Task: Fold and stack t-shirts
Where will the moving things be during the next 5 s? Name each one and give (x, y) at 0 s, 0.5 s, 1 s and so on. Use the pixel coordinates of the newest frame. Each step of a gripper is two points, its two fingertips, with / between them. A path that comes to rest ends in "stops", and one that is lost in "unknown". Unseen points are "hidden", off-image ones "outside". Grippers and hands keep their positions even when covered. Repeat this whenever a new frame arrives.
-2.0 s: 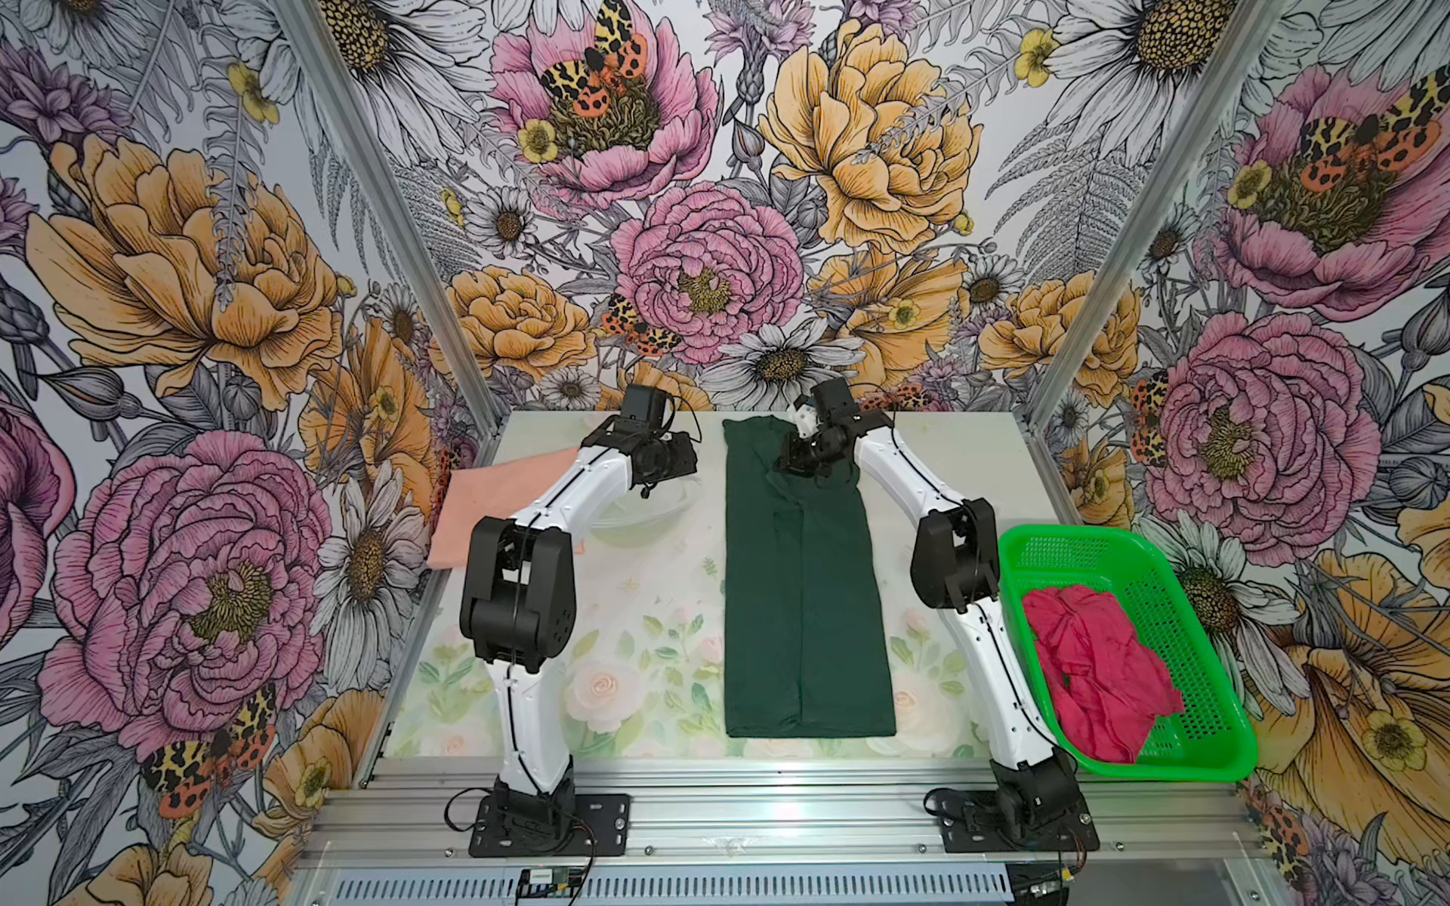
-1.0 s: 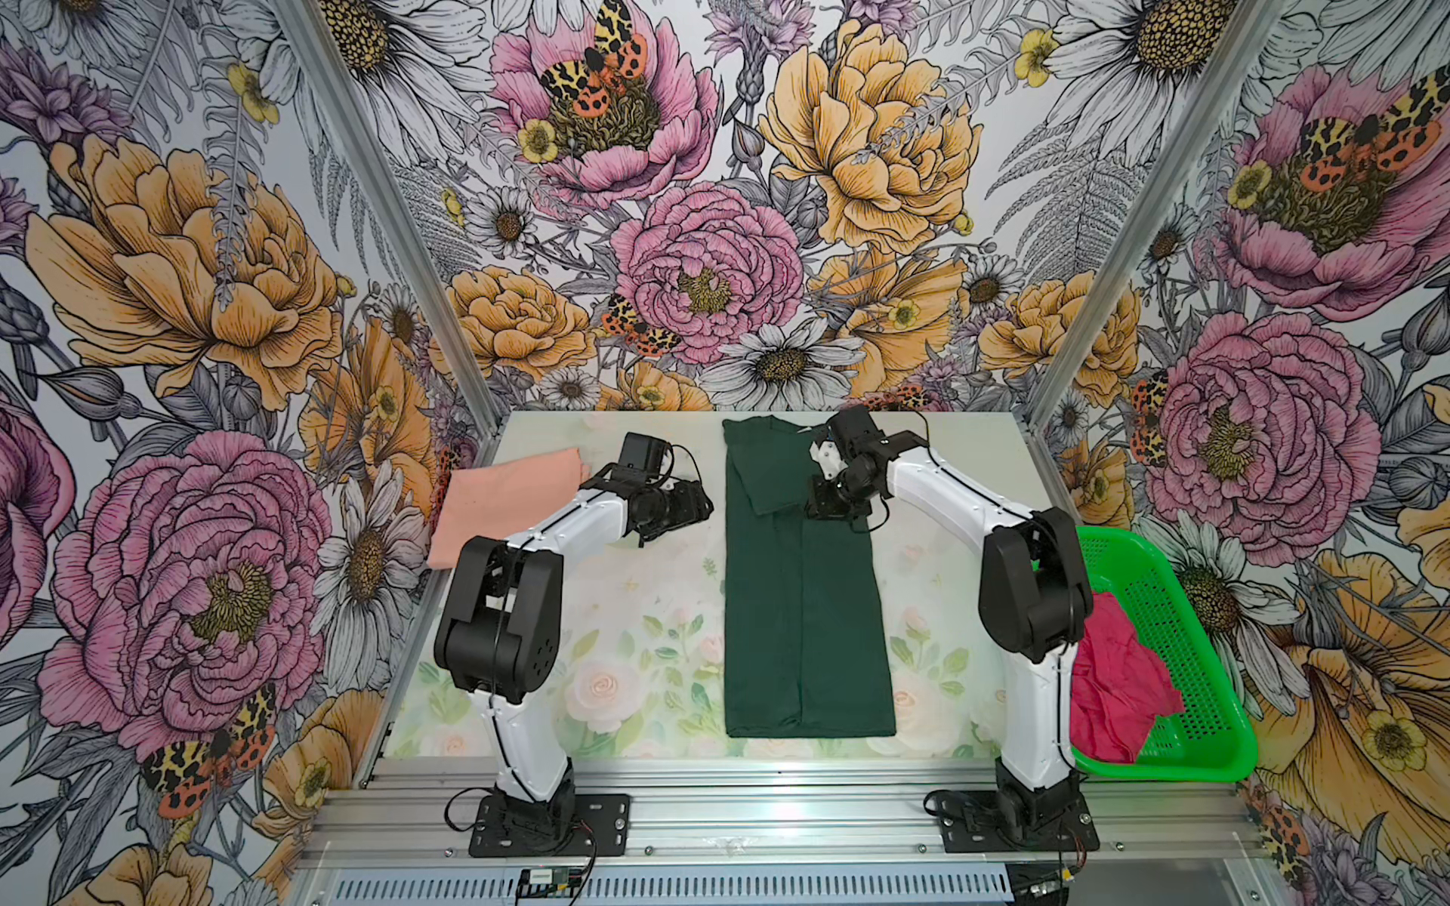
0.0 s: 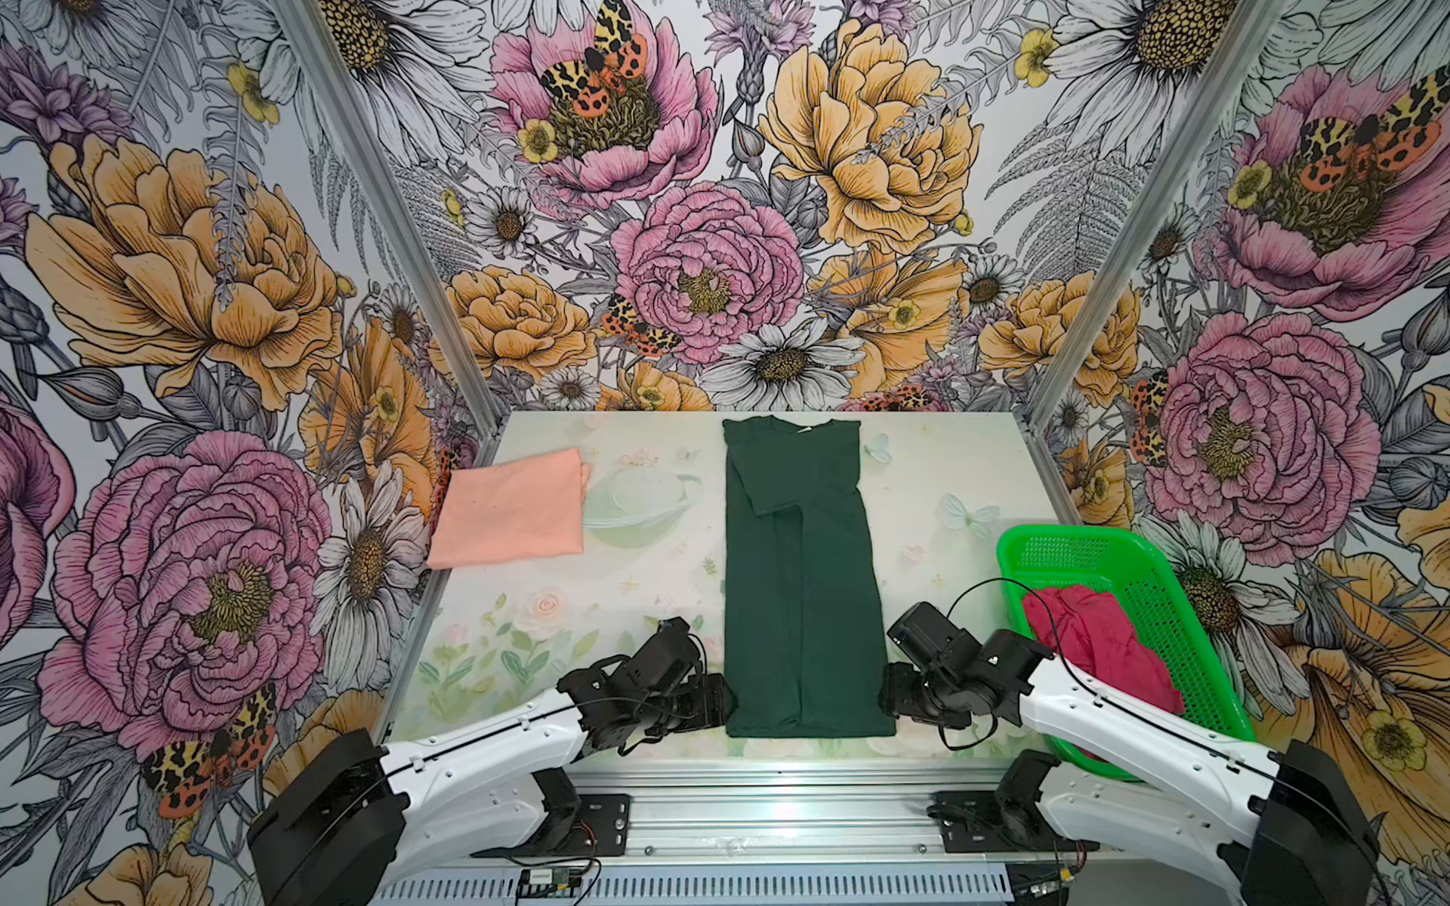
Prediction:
dark green t-shirt: (804, 587) (804, 587) (803, 586) (802, 585) (802, 584) (800, 569) (798, 542) (800, 521) stops
robot's left gripper: (695, 711)/(735, 704) (726, 700)/(762, 692) (717, 731)/(753, 724) (738, 729)/(761, 724) (761, 731)/(763, 731) (751, 705)/(752, 705) (755, 624)/(756, 624) (766, 553)/(768, 553) (746, 516)/(748, 516) (747, 512)/(753, 510) (735, 503)/(758, 500)
robot's right gripper: (881, 700)/(920, 707) (887, 722)/(923, 728) (869, 719)/(903, 721) (863, 717)/(901, 721) (874, 717)/(876, 718) (867, 687)/(869, 687) (876, 615)/(878, 615) (865, 549)/(866, 549) (854, 519)/(855, 520) (850, 513)/(856, 514) (845, 491)/(865, 492)

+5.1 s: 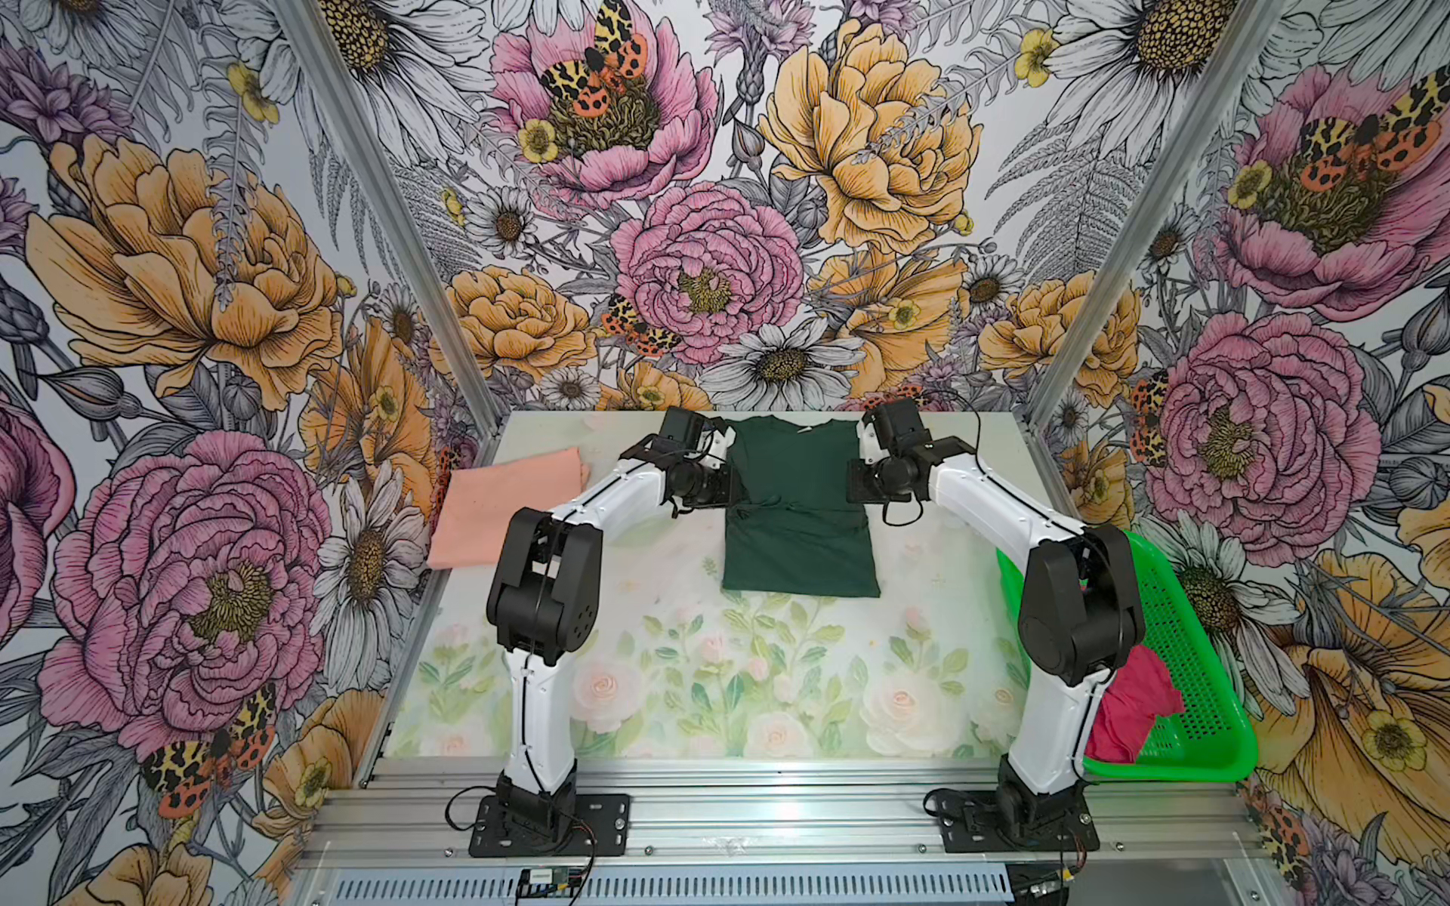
robot's left gripper: (743, 496)/(749, 496) (758, 540)/(758, 540) (759, 548)/(759, 548) (758, 526)/(758, 526) (752, 495)/(752, 495) (748, 481)/(748, 481) (695, 513)/(716, 512) (702, 546)/(716, 542) (712, 546)/(725, 541) (732, 559)/(733, 558) (748, 583)/(749, 583)
robot's right gripper: (852, 489)/(855, 489) (843, 534)/(843, 534) (840, 547)/(840, 547) (837, 506)/(837, 506) (848, 462)/(849, 462) (869, 477)/(869, 477) (823, 570)/(870, 577) (832, 586)/(879, 601) (819, 570)/(853, 582) (822, 581)/(827, 582) (831, 603)/(836, 604)

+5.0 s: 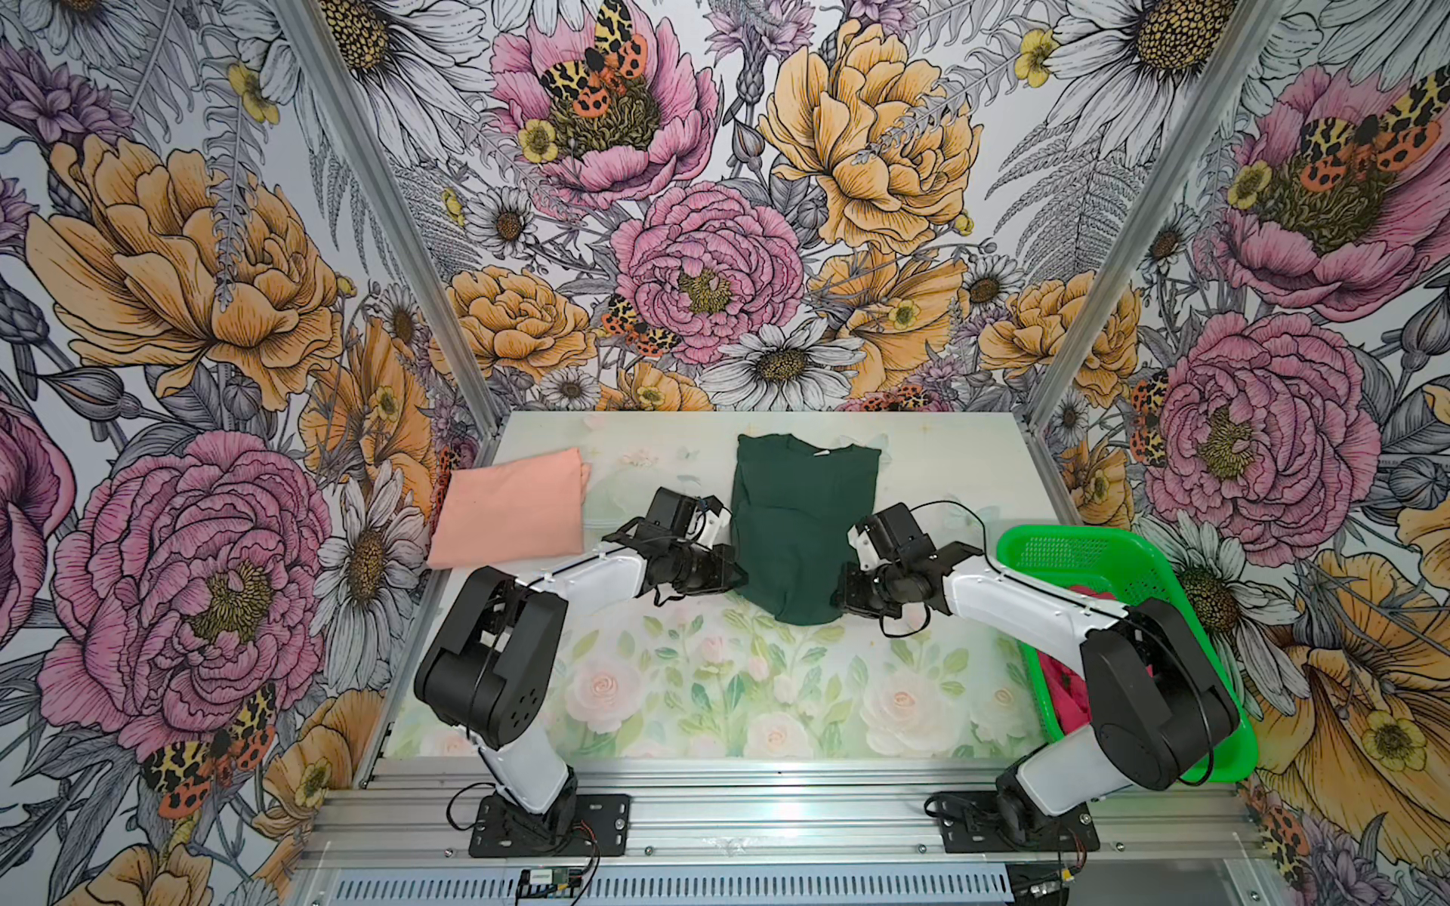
dark green t-shirt: (802, 525) (795, 536) (795, 506) (793, 502) (793, 499) (793, 497) (792, 495) (791, 494) (791, 495) (783, 498) (776, 496)
robot's left gripper: (745, 579)/(746, 579) (722, 567)/(723, 566) (744, 471)/(745, 471) (747, 457)/(748, 457) (745, 443)/(770, 433) (753, 432)/(755, 431) (785, 454)/(785, 454) (753, 454)/(753, 454) (750, 453)/(750, 453) (729, 464)/(729, 464) (754, 440)/(754, 440)
robot's right gripper: (831, 601)/(836, 602) (850, 599)/(856, 601) (850, 509)/(856, 510) (852, 482)/(856, 483) (838, 473)/(866, 480) (839, 456)/(852, 457) (820, 491)/(826, 491) (815, 489)/(821, 490) (832, 513)/(840, 514) (866, 523)/(873, 525) (831, 511)/(839, 512)

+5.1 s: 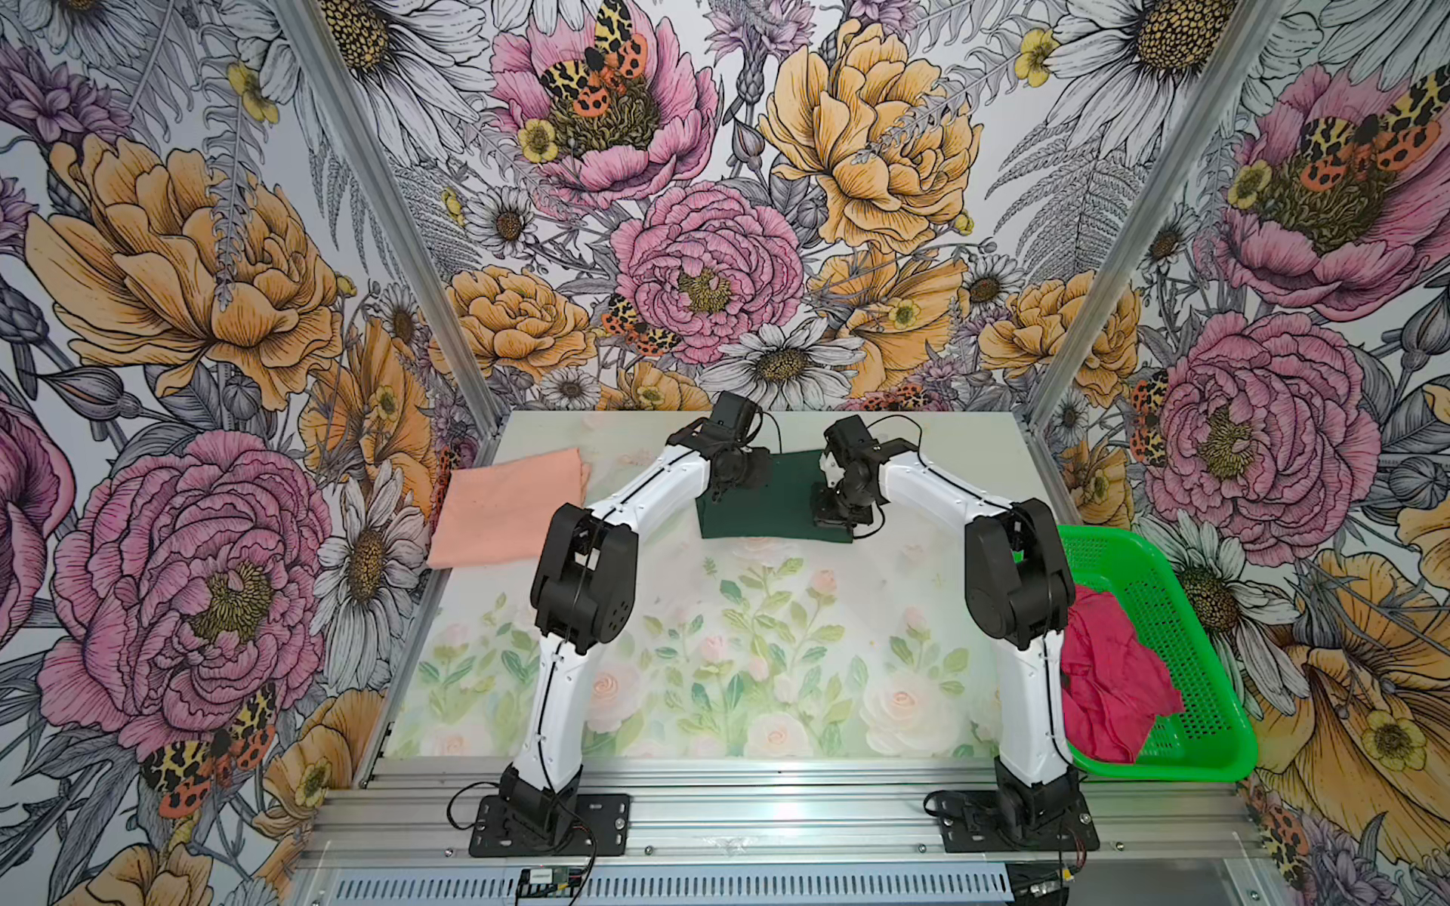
dark green t-shirt: (775, 496) (775, 496) (775, 496) (775, 496) (777, 497) (779, 502) (757, 510) (661, 484) (589, 482) (553, 484) (533, 492)
robot's left gripper: (756, 471)/(756, 471) (746, 538)/(746, 538) (720, 573)/(720, 573) (664, 537)/(698, 510) (690, 507)/(720, 483) (742, 506)/(751, 500) (715, 506)/(717, 505) (627, 459)/(630, 458) (551, 457)/(555, 456) (512, 460)/(516, 459) (477, 486)/(481, 484)
robot's right gripper: (819, 521)/(826, 521) (816, 531)/(823, 532) (863, 567)/(871, 567) (888, 493)/(944, 501) (914, 494)/(974, 505) (919, 494)/(980, 506) (912, 498)/(971, 509) (900, 504)/(958, 514) (890, 504)/(947, 512) (882, 502)/(938, 510) (873, 504)/(928, 510)

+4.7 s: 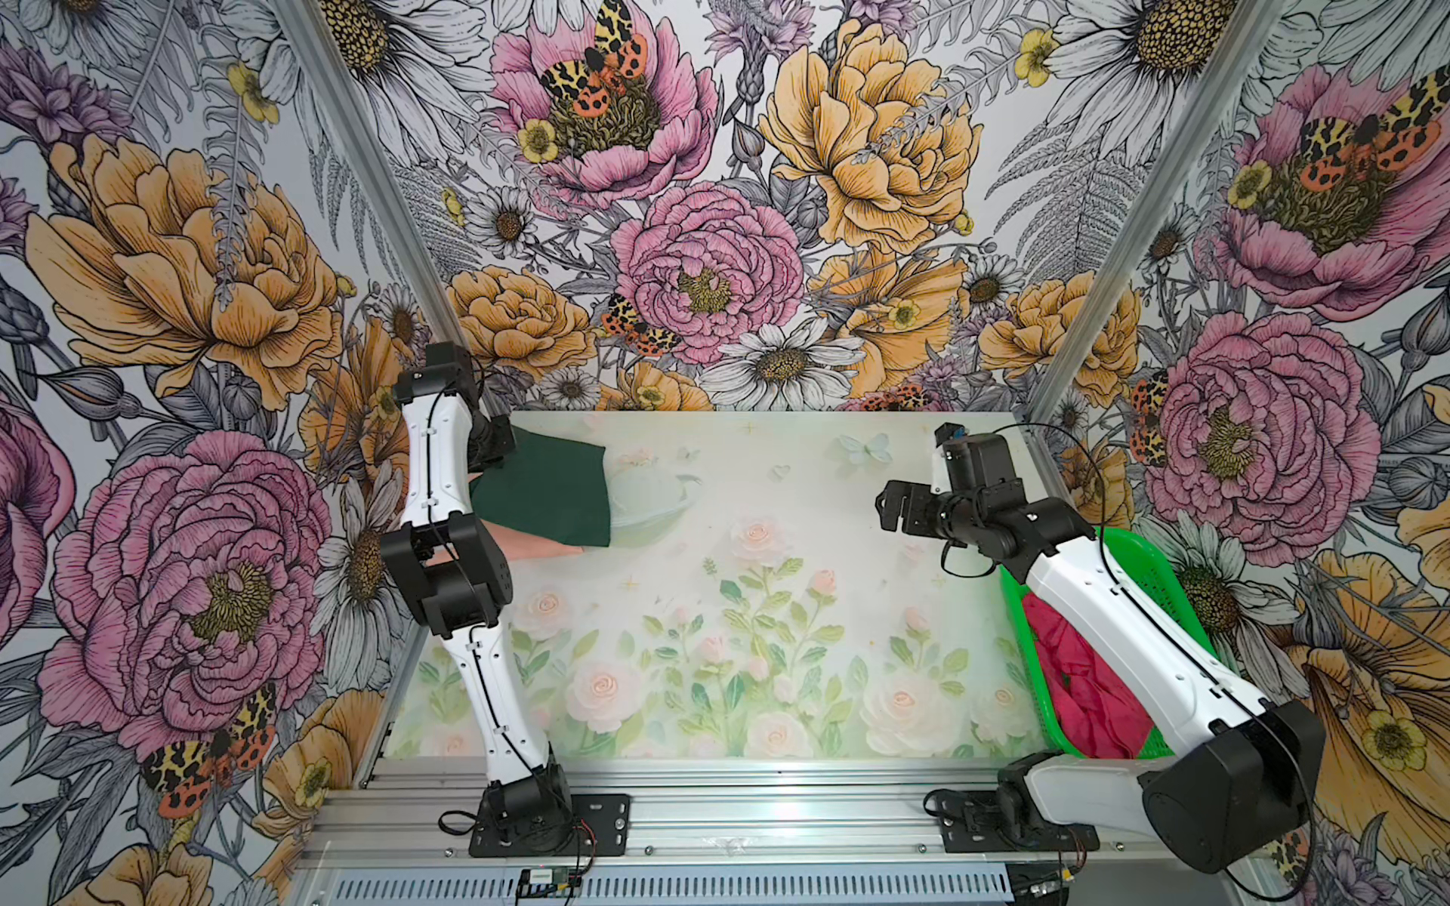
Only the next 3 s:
robot's left gripper: (495, 466)/(499, 465) (471, 496)/(475, 495) (433, 490)/(485, 475) (472, 472)/(521, 452) (531, 547)/(585, 537) (542, 541)/(592, 531) (538, 534)/(595, 524)
robot's right gripper: (878, 501)/(934, 508) (873, 504)/(927, 510) (867, 508)/(923, 513) (892, 501)/(953, 504) (960, 540)/(1022, 552) (970, 534)/(1033, 548) (970, 529)/(1025, 540)

